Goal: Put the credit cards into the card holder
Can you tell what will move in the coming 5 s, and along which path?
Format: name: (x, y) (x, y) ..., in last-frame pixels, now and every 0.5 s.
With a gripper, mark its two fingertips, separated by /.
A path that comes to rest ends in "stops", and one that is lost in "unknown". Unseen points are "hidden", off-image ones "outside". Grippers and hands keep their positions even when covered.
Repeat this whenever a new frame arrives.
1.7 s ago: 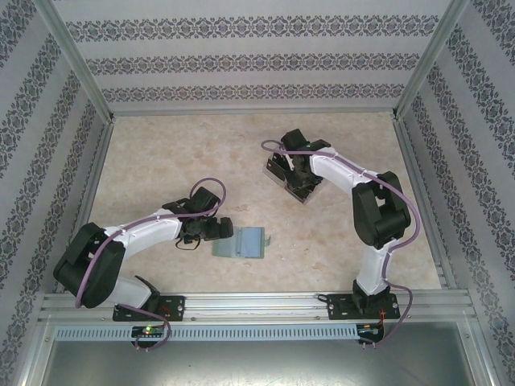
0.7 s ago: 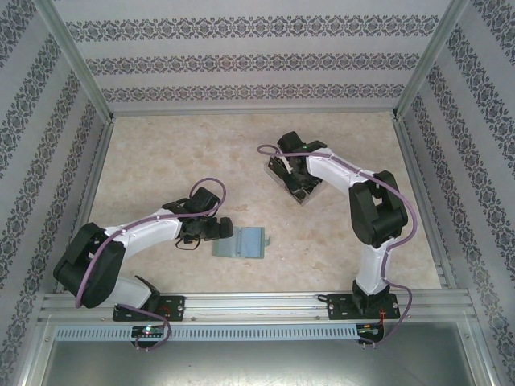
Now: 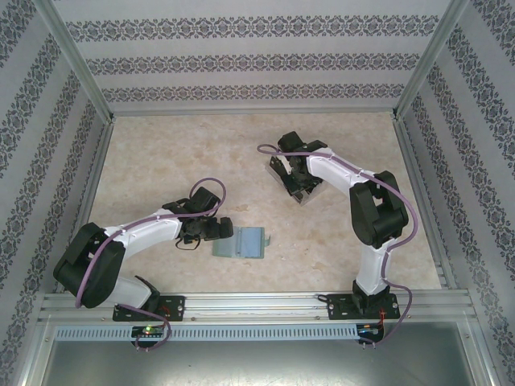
black credit card: (291, 185) (280, 196) (268, 206) (256, 217) (247, 231) (245, 237) (242, 238) (239, 239) (236, 241) stops
robot's left gripper: (200, 236)/(227, 232) (200, 236)/(227, 232) (200, 235)/(226, 231) (197, 233)/(224, 229) (192, 243)/(219, 240) (192, 243)/(218, 240) (186, 244)/(212, 242) stops
robot's right gripper: (297, 188)/(297, 188) (296, 186)/(297, 185) (287, 174)/(288, 174) (261, 226)/(262, 226) (248, 234)/(248, 234) (250, 239)/(250, 239) (247, 240)/(248, 240) (244, 241)/(245, 241) (241, 243)/(241, 243) stops

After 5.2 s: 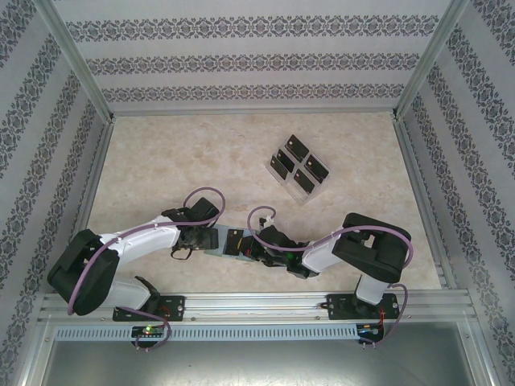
robot's right gripper: (239, 245)/(240, 245) (240, 245)/(240, 246) (240, 247)/(240, 248) (236, 246)/(236, 247) (236, 247)/(236, 247) (237, 250)/(238, 250) (237, 250)/(238, 251) (239, 254)/(239, 254) (236, 253)/(237, 253) (234, 251)/(235, 251) (229, 248)/(234, 251)

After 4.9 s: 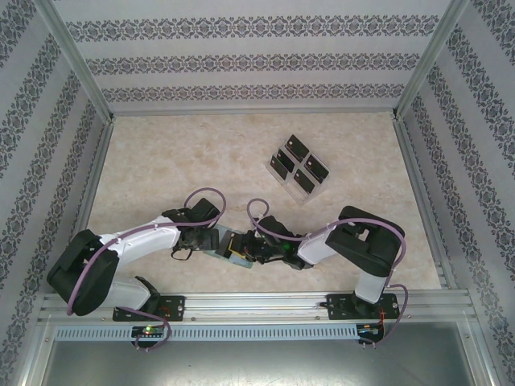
black credit card: (227, 244) (229, 244) (250, 222) (255, 221) (257, 221) (257, 221) (254, 221) (249, 221) stops
green card holder with blue sleeves: (231, 245) (233, 244) (255, 226) (262, 224) (260, 224) (260, 224) (257, 223) (253, 221) stops
robot's left gripper: (186, 243)/(211, 243) (186, 240)/(212, 239) (187, 238)/(213, 237) (198, 225)/(225, 224) (208, 208)/(235, 208) (208, 209)/(235, 209) (207, 211)/(234, 211) (209, 213)/(236, 213) (216, 216)/(243, 217) (225, 215)/(252, 219) (225, 217)/(253, 221)
robot's right gripper: (230, 248)/(233, 251) (232, 245)/(241, 250) (248, 224)/(258, 230) (259, 219)/(270, 224) (284, 231)/(301, 236) (278, 228)/(288, 230) (281, 221)/(282, 221) (272, 208)/(273, 208) (271, 218)/(286, 216) (272, 217)/(291, 217) (273, 219)/(291, 220)

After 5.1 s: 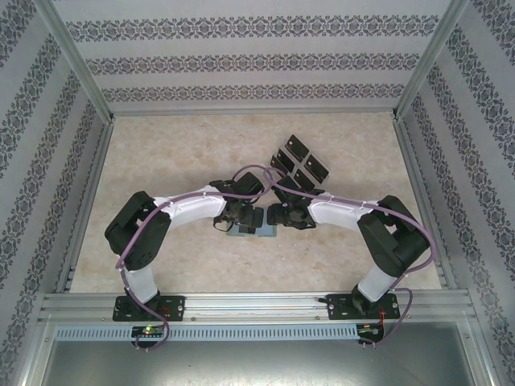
black credit card: (248, 221) (248, 221) (243, 221) (242, 221) (241, 221) (240, 221) (234, 220) stops
green card holder with blue sleeves: (252, 221) (252, 221) (247, 222) (246, 222) (245, 222) (244, 222) (239, 221) stops
robot's left gripper: (227, 218)/(255, 221) (228, 219)/(255, 223) (223, 220)/(250, 224) (217, 216)/(244, 219) (222, 215)/(249, 218) (222, 216)/(249, 220) (214, 216)/(242, 219) stops
robot's right gripper: (273, 218)/(292, 220) (273, 218)/(292, 220) (274, 218)/(292, 220) (274, 218)/(292, 220) (274, 218)/(292, 220) (274, 218)/(292, 220) (274, 219)/(293, 220) (274, 220)/(290, 221) (263, 216)/(264, 216) (255, 223)/(255, 223) (254, 223)/(254, 223)

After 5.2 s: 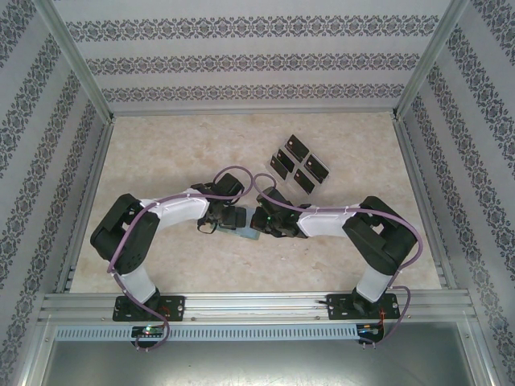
green card holder with blue sleeves: (237, 221) (237, 221) (237, 221) (249, 222) stops
robot's left gripper: (211, 220)/(238, 221) (207, 219)/(234, 221) (206, 220)/(233, 221) (204, 214)/(231, 213) (200, 223)/(227, 223) stops
robot's right gripper: (255, 223)/(255, 223) (255, 223)/(256, 223) (256, 223)/(257, 223) (268, 218)/(274, 220) (259, 220)/(269, 221) (253, 221)/(264, 223) (243, 220)/(255, 223) (241, 217)/(253, 219) (252, 219)/(266, 222) (256, 222)/(270, 225) (259, 220)/(273, 223)

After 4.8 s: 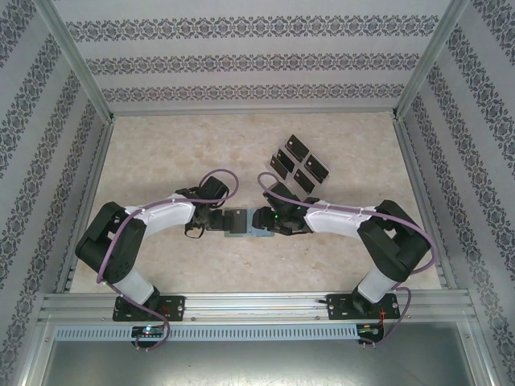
robot's left gripper: (199, 224)/(226, 225) (199, 224)/(226, 225) (199, 224)/(226, 225) (199, 224)/(226, 225) (199, 224)/(226, 225) (199, 224)/(226, 225) (199, 224)/(226, 224) (201, 220)/(228, 219) (210, 227)/(235, 225) (219, 226)/(243, 225) (218, 228)/(243, 227)
robot's right gripper: (257, 222)/(271, 225) (261, 214)/(274, 218) (259, 217)/(271, 220) (258, 215)/(270, 218) (254, 215)/(266, 218) (247, 218)/(258, 220) (242, 217)/(254, 219) (240, 216)/(254, 220) (237, 212)/(252, 218) stops

